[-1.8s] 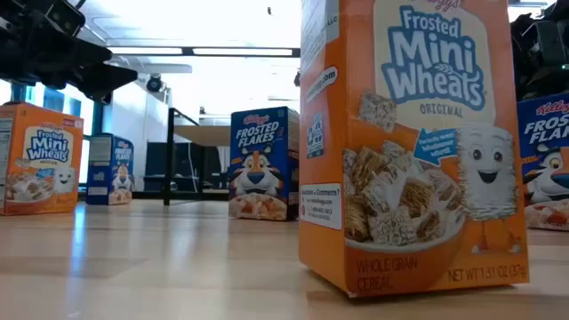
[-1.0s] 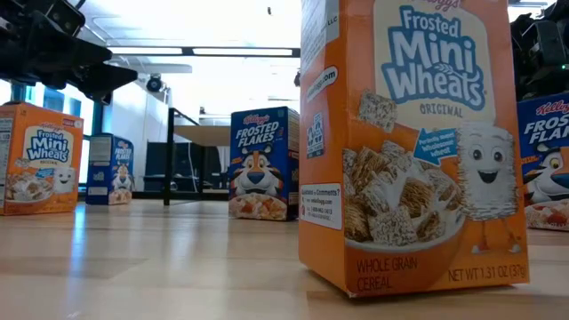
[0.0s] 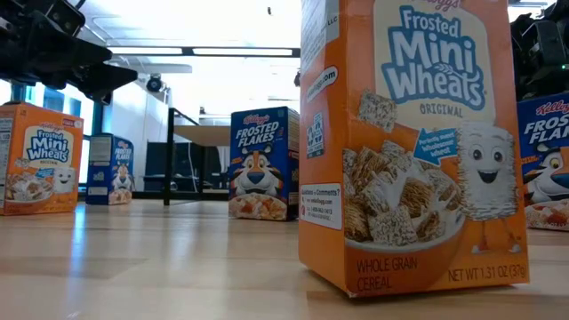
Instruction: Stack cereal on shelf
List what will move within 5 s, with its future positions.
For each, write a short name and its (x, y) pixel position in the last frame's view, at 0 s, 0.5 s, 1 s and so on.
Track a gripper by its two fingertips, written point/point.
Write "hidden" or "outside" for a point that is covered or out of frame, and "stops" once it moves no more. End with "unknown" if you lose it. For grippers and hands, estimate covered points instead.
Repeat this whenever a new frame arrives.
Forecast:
robot's left gripper: (136, 76)/(111, 58) (136, 76)/(111, 58) (136, 76)/(111, 58) (136, 76)/(111, 58) (136, 76)/(111, 58) (139, 76)/(117, 57) (149, 66)/(139, 38) (148, 29)/outside outside (124, 8)/outside (53, 45)/(85, 19)

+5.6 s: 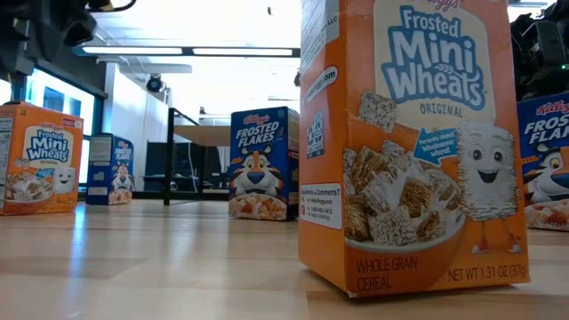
orange Mini Wheats cereal box: (36, 159) (36, 159) (36, 159) (36, 159) (36, 159) (35, 159) (34, 159) (33, 158) (38, 156) (49, 154) (87, 134)
robot's left gripper: (3, 72)/(43, 62) (28, 85)/(59, 74) (37, 101)/(65, 92) (38, 105)/(68, 97) (25, 119)/(63, 111) (21, 134)/(56, 128) (29, 134)/(53, 128) (32, 133)/(51, 128) (40, 132)/(54, 126) (45, 131)/(54, 126) (86, 111)/(93, 102)

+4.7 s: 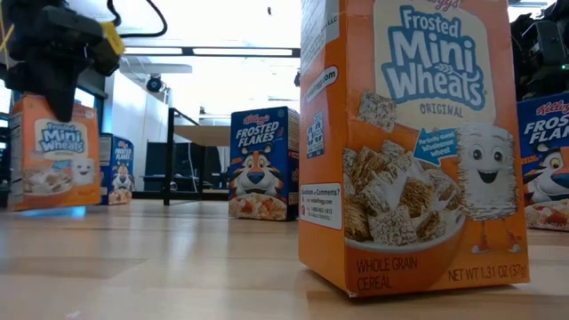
orange Mini Wheats cereal box: (54, 153) (101, 120) (148, 89) (204, 60) (212, 77) (218, 92) (214, 103) (215, 106) stops
robot's left gripper: (58, 129)/(66, 121) (100, 99)/(106, 89) (137, 62)/(139, 49) (199, 43)/(199, 43) (219, 52)/(218, 55) (216, 79)/(213, 81) (216, 86)/(212, 86) (217, 92)/(213, 93) (217, 92)/(213, 93) (219, 92)/(214, 93) (222, 91)/(217, 92)

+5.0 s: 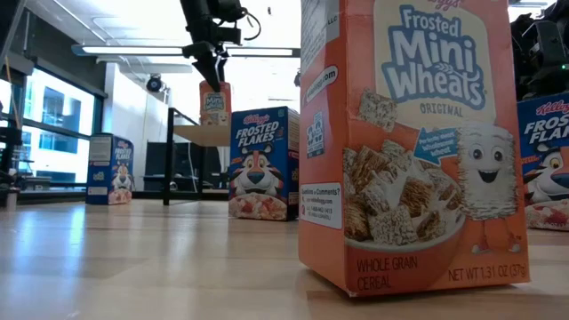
robot's left gripper: (222, 91)/(217, 92) (222, 90)/(218, 92) (223, 90)/(219, 91) (222, 88)/(217, 90) (221, 73)/(219, 74) (217, 45)/(218, 39) (221, 30)/(221, 15) (242, 45)/(243, 28) (254, 61)/(257, 43) (277, 23)/(284, 4) (274, 27)/(283, 9)

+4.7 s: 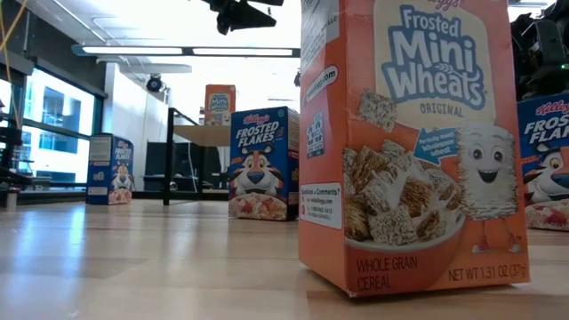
robot's left gripper: (277, 23)/(284, 4) (273, 29)/(282, 12) (273, 29)/(282, 12) (273, 29)/(282, 12) (273, 28)/(283, 11) (271, 22)/(281, 6) (251, 25)/(258, 11) (240, 42)/(247, 31) stops
robot's right gripper: (442, 95)/(432, 108) (443, 94)/(432, 109) (443, 95)/(433, 111) (446, 94)/(434, 109) (449, 89)/(433, 108) (450, 68)/(431, 99) (453, 24)/(434, 60) (432, 40)/(438, 64) (434, 62)/(450, 70) (436, 103)/(451, 105) (437, 130)/(450, 132)

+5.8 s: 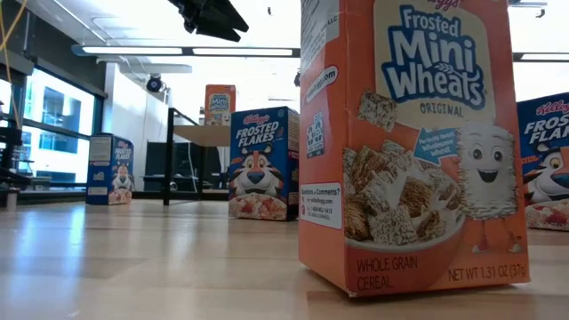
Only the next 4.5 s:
robot's right gripper: (443, 163)/(453, 160) (444, 165)/(452, 163) (445, 165)/(451, 164) (449, 162)/(453, 161) (436, 128)/(441, 128) (408, 84)/(414, 83) (375, 65)/(377, 63) (365, 86)/(365, 83) (364, 94)/(363, 91) (360, 93)/(359, 91)

